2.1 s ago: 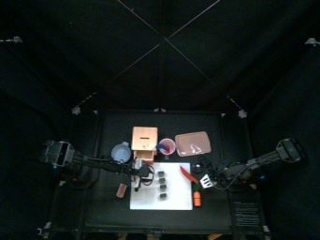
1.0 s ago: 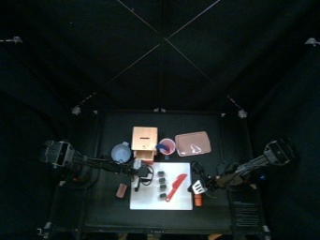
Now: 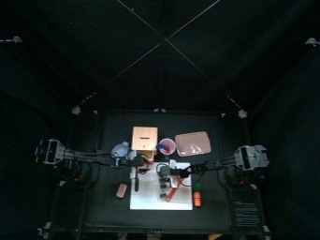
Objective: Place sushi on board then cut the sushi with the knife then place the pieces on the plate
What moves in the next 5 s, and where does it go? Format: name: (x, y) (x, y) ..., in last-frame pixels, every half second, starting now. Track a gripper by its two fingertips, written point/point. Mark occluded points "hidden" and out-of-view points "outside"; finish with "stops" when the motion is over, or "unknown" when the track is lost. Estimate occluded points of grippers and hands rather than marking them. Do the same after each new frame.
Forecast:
dark green sushi piece: (161, 174) (161, 174) (161, 174) (168, 171) (176, 163) (180, 153) (184, 144) stops
right gripper: (160, 182)/(161, 172) (159, 178)/(160, 169) (159, 176)/(160, 171) (166, 173)/(167, 169) (173, 165)/(175, 161) (178, 154)/(181, 151) (180, 145)/(186, 141) (173, 159)/(179, 152) (166, 176)/(169, 167) (163, 187)/(163, 177) (160, 185)/(161, 177)

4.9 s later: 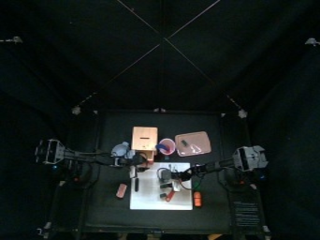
dark green sushi piece: (162, 180) (162, 180) (163, 179) (170, 172) (193, 147) (192, 141) stops
dark green sushi piece: (163, 187) (163, 187) (163, 187) (163, 187) (163, 187) (163, 187) (163, 187) (163, 187) (163, 187) (163, 187) (170, 176)
right gripper: (161, 186)/(161, 177) (160, 183)/(161, 177) (161, 182)/(162, 177) (169, 174)/(170, 170) (190, 148)/(194, 145) (190, 143)/(194, 139) (186, 144)/(193, 139) (179, 161)/(184, 154) (166, 183)/(167, 176) (163, 188)/(163, 183) (169, 178)/(170, 174)

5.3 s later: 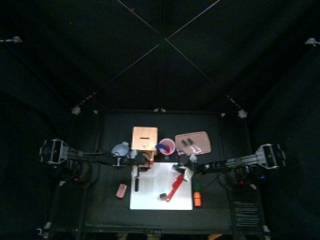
dark green sushi piece: (176, 167) (192, 149) (198, 141) (196, 141) stops
dark green sushi piece: (163, 196) (163, 196) (163, 196) (163, 196) (163, 196) (163, 196) (163, 195) (164, 193) (164, 190) (185, 154) (198, 139)
right gripper: (174, 169)/(176, 165) (190, 150)/(193, 147) (193, 148)/(197, 143) (186, 156)/(190, 150) (175, 176)/(178, 168) (169, 192)/(169, 182) (163, 203)/(162, 192) (163, 198)/(162, 190) (163, 193)/(163, 188) (183, 156)/(186, 152) (196, 141)/(200, 138)

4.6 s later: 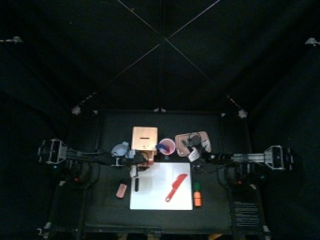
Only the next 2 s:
dark green sushi piece: (190, 147) (200, 138) stops
right gripper: (187, 149)/(191, 145) (198, 139)/(202, 136) (196, 141)/(201, 138) (198, 140)/(206, 136) (179, 159)/(183, 152)

